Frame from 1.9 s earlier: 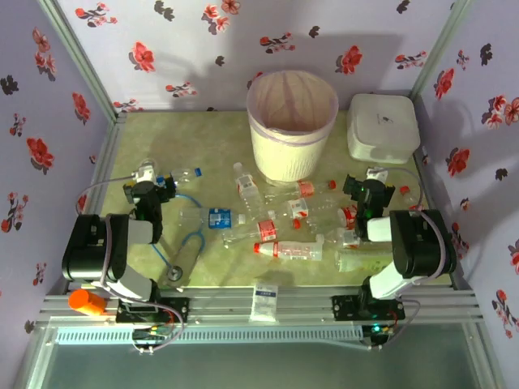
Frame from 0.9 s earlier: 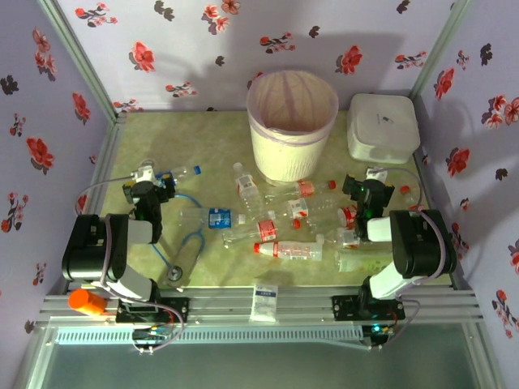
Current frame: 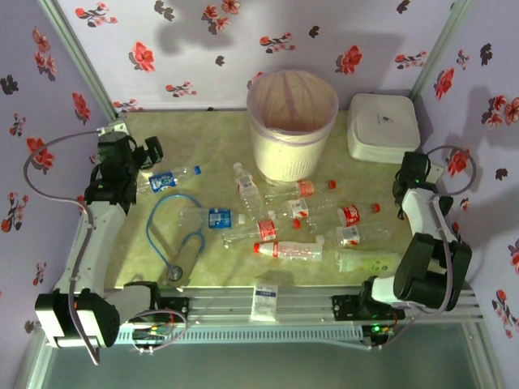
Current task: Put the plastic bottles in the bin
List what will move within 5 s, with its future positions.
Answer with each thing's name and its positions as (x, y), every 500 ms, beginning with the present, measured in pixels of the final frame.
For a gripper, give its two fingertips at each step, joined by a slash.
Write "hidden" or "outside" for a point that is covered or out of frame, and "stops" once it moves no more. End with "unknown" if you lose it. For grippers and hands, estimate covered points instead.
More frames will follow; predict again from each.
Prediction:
clear bottle with red cap: hidden hidden (408, 217) (391, 178) (371, 129) (345, 120) (318, 121) (291, 121) (286, 125) (287, 129) (287, 131)
robot's left gripper: (116, 151)/(147, 140) (124, 156)/(154, 144) (126, 157)/(155, 144) (126, 138)/(158, 129) (142, 148)/(170, 137) (154, 159)/(180, 147) (158, 159)/(183, 147) (157, 159)/(182, 147) (154, 159)/(180, 149) (153, 183)/(168, 159) (168, 190)/(167, 166)
robot's right gripper: (414, 193)/(443, 205) (410, 205)/(438, 218) (403, 208)/(422, 218) (409, 189)/(423, 197) (367, 122)/(380, 129) (328, 49)/(340, 54) (281, 84)/(295, 85) (275, 126)/(289, 124) (268, 130)/(295, 126) (290, 87)/(324, 83) (304, 132)/(335, 131)

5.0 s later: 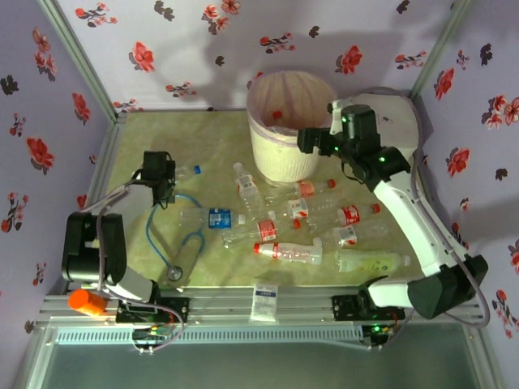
blue-label bottle with blue cap: (167, 179) (167, 179) (168, 176) (197, 137) (247, 148) (257, 152) (263, 131) (290, 91) (301, 87) (293, 109) hidden
robot's left gripper: (169, 190)/(167, 166) (174, 185)/(171, 168) (173, 180)/(172, 167) (200, 146)/(207, 138) (249, 158)/(256, 158) (258, 160)/(263, 161) (253, 157)/(264, 161) (217, 162)/(238, 163) (186, 184)/(213, 184) (184, 188)/(209, 187) (180, 190)/(208, 187)
robot's right gripper: (304, 132)/(335, 131) (316, 141)/(347, 142) (323, 145)/(354, 147) (302, 139)/(325, 142) (262, 126)/(278, 130) (243, 137)/(256, 140) (246, 129)/(255, 130) (288, 65)/(298, 67) (291, 73)/(301, 75) (280, 116)/(290, 114) (275, 134)/(296, 130)

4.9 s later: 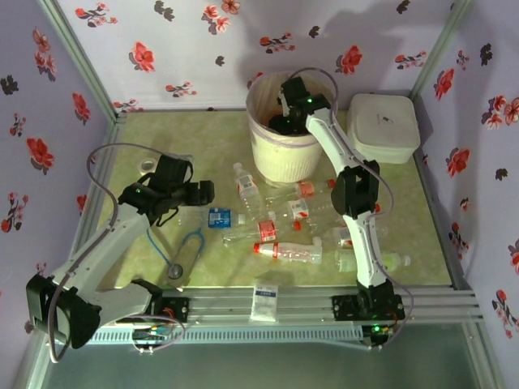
blue-label bottle with white cap: (211, 218) (211, 218) (211, 218) (211, 218) (211, 218) (211, 217) (212, 216) (204, 213) (210, 147) (238, 152) (251, 153)
robot's left gripper: (181, 189)/(207, 187) (178, 190)/(209, 187) (183, 190)/(210, 177) (204, 218)/(212, 194) (215, 221)/(220, 197) (220, 226)/(223, 202) (222, 226)/(225, 206) (213, 220)/(217, 206) (217, 163)/(228, 156) (249, 168)/(257, 169) (254, 169)/(260, 172)
robot's right gripper: (276, 132)/(294, 129) (273, 129)/(299, 126) (278, 97)/(307, 92) (295, 110)/(325, 109) (302, 112)/(332, 112) (307, 115)/(338, 115) (308, 118)/(339, 118) (310, 120)/(340, 120) (288, 127)/(314, 121) (253, 144)/(270, 138) (239, 152)/(249, 150)

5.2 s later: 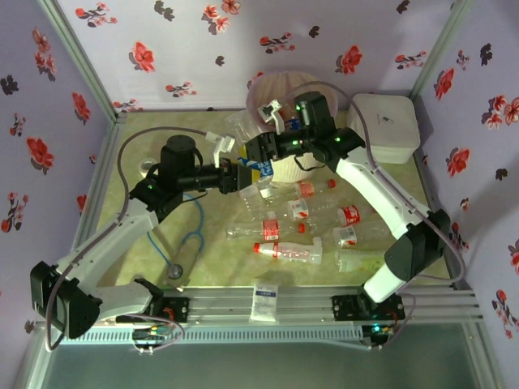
blue-label bottle with white cap: (252, 153) (275, 117) (307, 75) hidden hidden hidden hidden hidden (301, 118) stops
clear bottle with white cap: (249, 191) (249, 191) (249, 191) (249, 191) (249, 191) (249, 191) (249, 191) (249, 191) (249, 191) (246, 186) (240, 169)
robot's left gripper: (253, 169)/(259, 172) (239, 169)/(253, 176) (215, 176)/(235, 174) (212, 189)/(232, 181) (208, 192)/(230, 184) (206, 192)/(231, 183) (212, 194)/(238, 187) (234, 200)/(262, 196) (238, 210)/(265, 205) (239, 208)/(257, 205) (228, 186)/(244, 185)
robot's right gripper: (239, 152)/(246, 150) (262, 114)/(272, 111) (297, 67)/(310, 67) (287, 108)/(298, 107) (277, 126)/(293, 123) (270, 124)/(297, 118) (285, 104)/(315, 99) (319, 114)/(352, 116) (324, 146)/(354, 152) (323, 158)/(350, 166) (282, 164)/(303, 170)

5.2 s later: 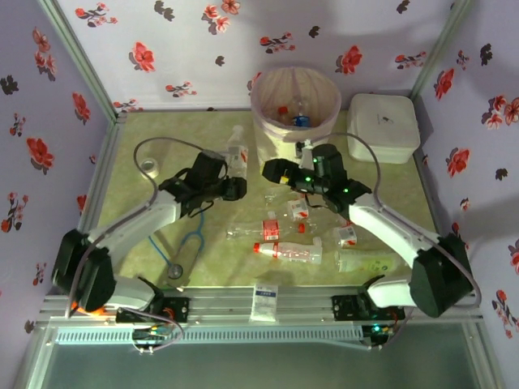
clear bottle with red cap: (289, 130) (291, 128) (291, 128) (291, 128) (291, 128) hidden hidden hidden hidden (278, 134) (278, 134)
clear bottle with white cap: (237, 160) (252, 163) (252, 162) (239, 158) (251, 125) (276, 85) (283, 99) (291, 113) (286, 121) (279, 127) (279, 128)
robot's left gripper: (228, 184)/(243, 184) (244, 188)/(256, 191) (239, 188)/(257, 194) (203, 186)/(229, 190) (175, 201)/(201, 192) (181, 208)/(205, 198) (186, 211)/(210, 201) (194, 210)/(218, 201) (202, 204)/(227, 197) (212, 196)/(239, 199) (228, 206)/(253, 220)
robot's right gripper: (263, 167)/(281, 174) (245, 171)/(260, 177) (246, 168)/(254, 172) (231, 167)/(240, 168) (235, 142)/(246, 139) (289, 55)/(302, 54) (288, 102)/(298, 102) (282, 134)/(292, 132) (275, 145)/(285, 143) (269, 142)/(291, 139) (292, 112)/(323, 106)

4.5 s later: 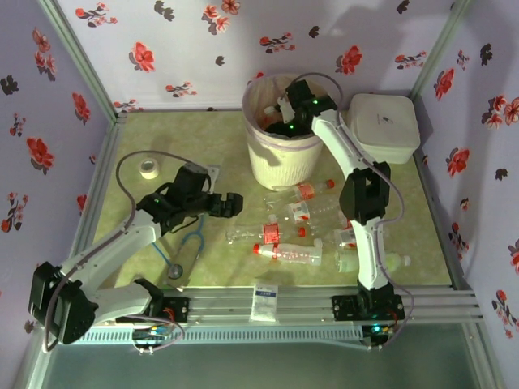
red-label cola bottle: (264, 233) (264, 233) (264, 233) (264, 232) (264, 230) (261, 222) (251, 187) (249, 174) (264, 165) (273, 130) (283, 78)
robot's left gripper: (212, 196)/(239, 199) (228, 206)/(252, 220) (242, 214)/(260, 232) (250, 225)/(261, 242) (253, 230)/(260, 243) (250, 219)/(256, 230) (236, 193)/(246, 200) (242, 184)/(251, 187) (257, 175)/(265, 178) (253, 169)/(273, 180) (234, 176)/(256, 184)
robot's right gripper: (269, 142)/(290, 139) (292, 112)/(323, 105) (342, 145)/(373, 153) (347, 159)/(374, 172) (349, 158)/(376, 172) (347, 157)/(373, 171) (290, 163)/(309, 163) (255, 174)/(271, 171) (256, 164)/(266, 164) (268, 132)/(277, 129) (277, 77)/(289, 77)

